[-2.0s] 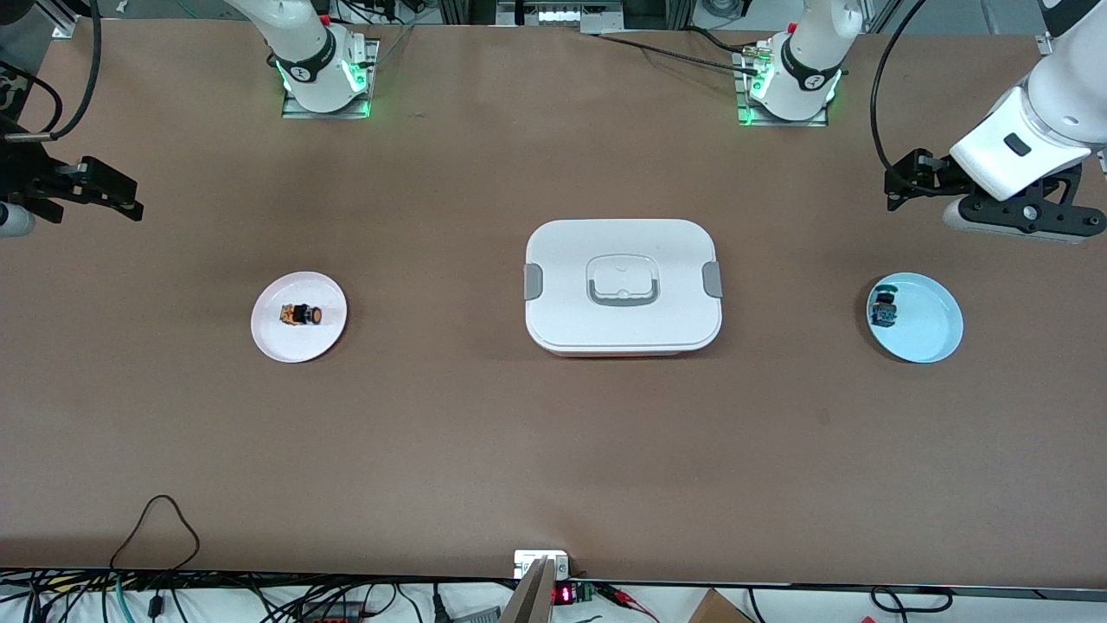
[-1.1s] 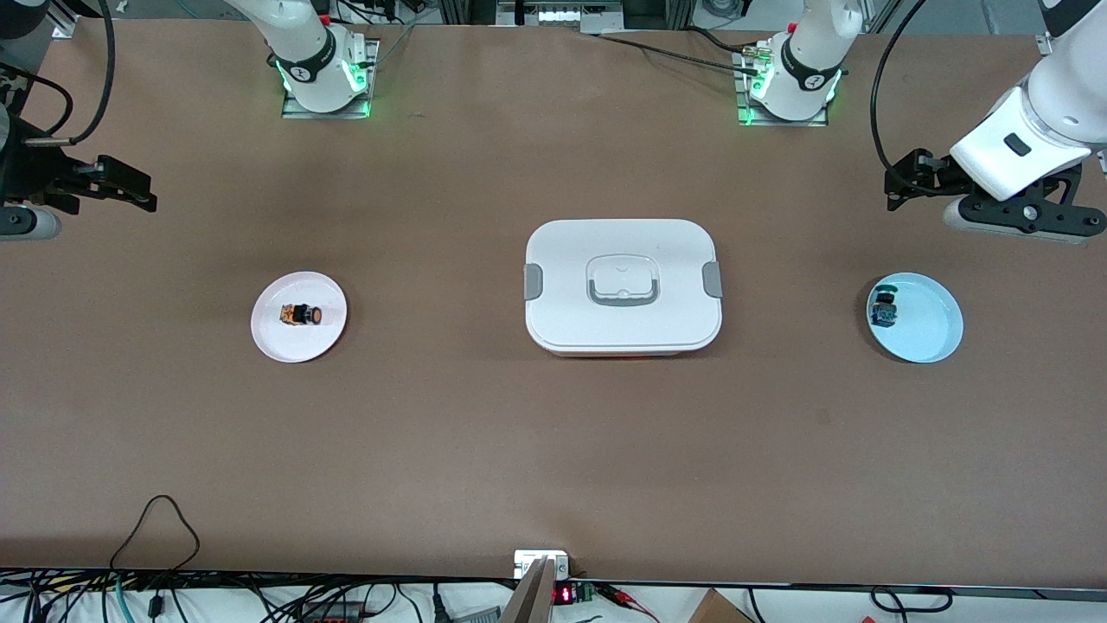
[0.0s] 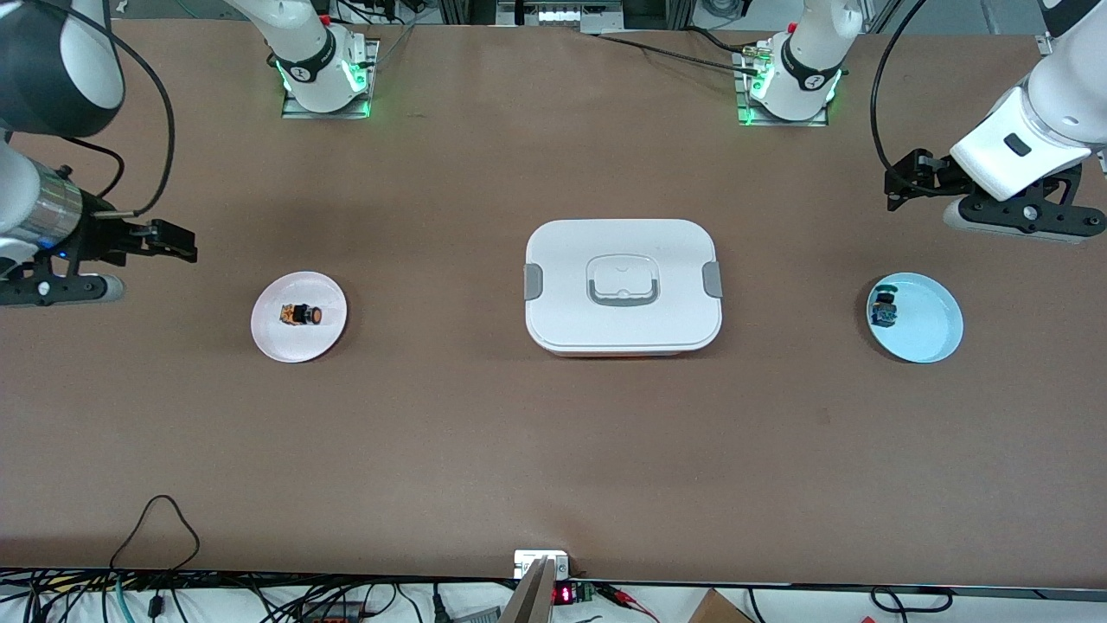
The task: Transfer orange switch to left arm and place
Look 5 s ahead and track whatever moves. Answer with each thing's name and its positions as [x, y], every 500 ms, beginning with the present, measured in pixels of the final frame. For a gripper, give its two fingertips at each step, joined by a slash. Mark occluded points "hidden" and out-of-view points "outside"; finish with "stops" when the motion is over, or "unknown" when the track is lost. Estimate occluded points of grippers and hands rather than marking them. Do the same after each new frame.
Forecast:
robot's right gripper: [126, 259]/[191, 256] [178, 279]/[237, 274] [205, 286]/[260, 281] [226, 301]/[278, 296] [246, 306]/[294, 301] [260, 310]/[306, 305] [274, 313]/[318, 311] [280, 314]/[322, 311] [281, 315]/[314, 313] [250, 332]/[289, 327] [261, 343]/[302, 322]

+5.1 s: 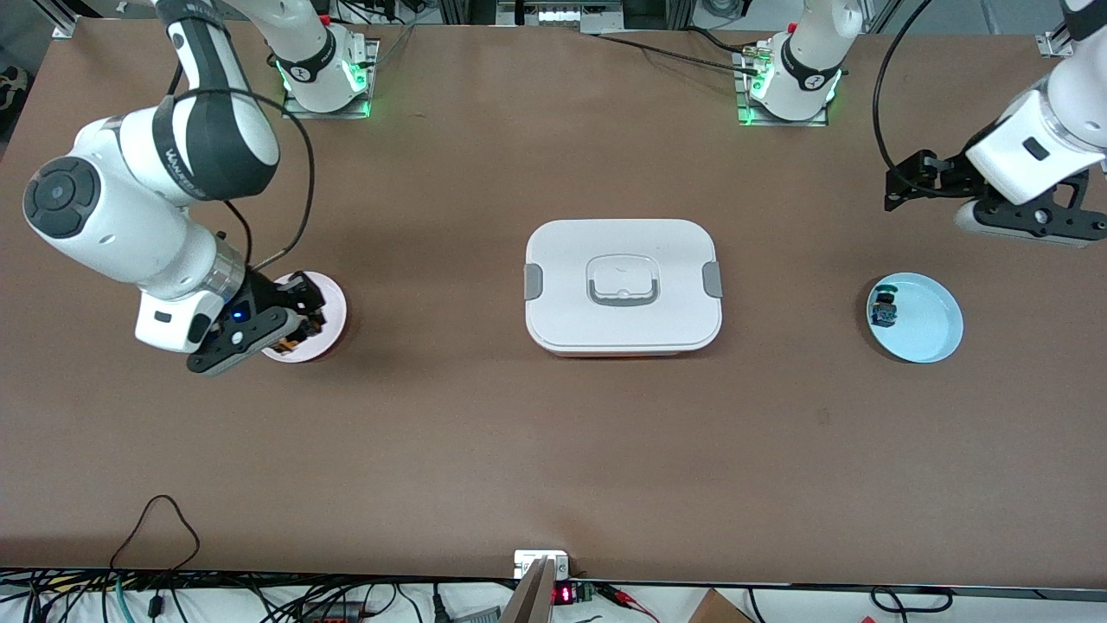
orange and black switch: [299, 329] [346, 313] [449, 272] [532, 246] [588, 224] [595, 217] [601, 216] [607, 216] [611, 215] [640, 227] [670, 241]
robot's left gripper: [889, 204]/[958, 214] [861, 179]/[919, 192] [780, 168]/[807, 189] [713, 187]/[721, 205] [633, 215]/[638, 227] [611, 223]/[617, 236] [585, 214]/[593, 226] [576, 215]/[579, 220] [573, 214]/[576, 217] [583, 222]/[585, 225] [592, 225]/[594, 228]
robot's right gripper: [275, 343]/[316, 321] [335, 333]/[371, 298] [452, 298]/[465, 246] [545, 274]/[545, 219] [603, 249]/[600, 193] [610, 242]/[608, 186] [616, 242]/[614, 186] [622, 240]/[620, 184] [625, 238]/[622, 182] [612, 254]/[610, 181] [597, 266]/[598, 193]

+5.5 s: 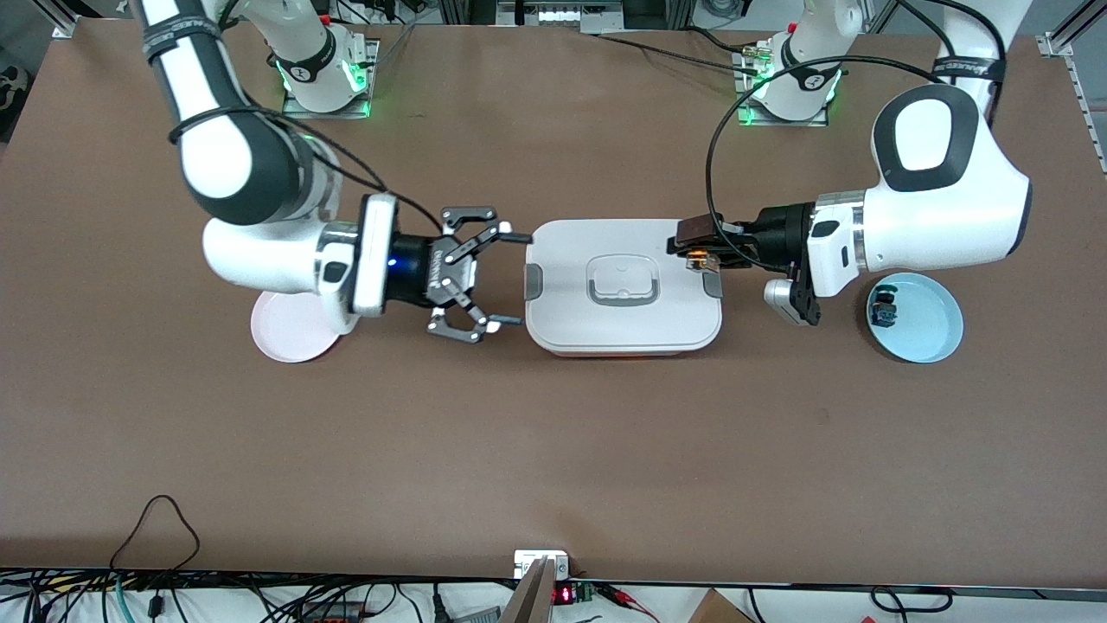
orange and black switch: [697, 253] [771, 272] [844, 291] [918, 310] stops
robot's left gripper: [666, 246]/[670, 249] [762, 246]/[769, 250] [858, 266]/[864, 272] [917, 299]/[921, 307] [937, 310]/[939, 319] [932, 310]/[933, 322] [931, 298]/[935, 331] [932, 294]/[937, 339] [947, 264]/[968, 310] [941, 250]/[982, 288] [906, 241]/[969, 262]
robot's right gripper: [522, 318]/[531, 243] [432, 344]/[445, 276] [399, 326]/[424, 272] [322, 306]/[361, 275] [248, 264]/[303, 253] [119, 243]/[187, 242] [49, 219]/[122, 224] [81, 230]/[147, 234] [73, 215]/[140, 219] stops

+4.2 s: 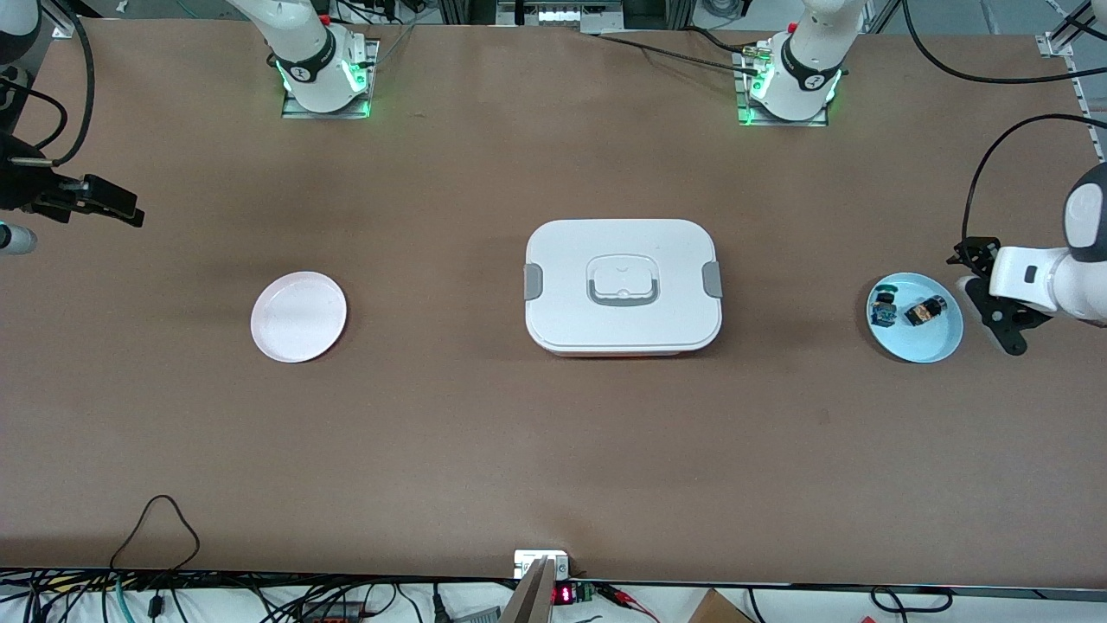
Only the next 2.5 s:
robot's left gripper: [953, 260]/[983, 303] [923, 238]/[975, 270] [903, 260]/[974, 265] [924, 255]/[998, 256] [922, 250]/[991, 251] [919, 247]/[988, 249]

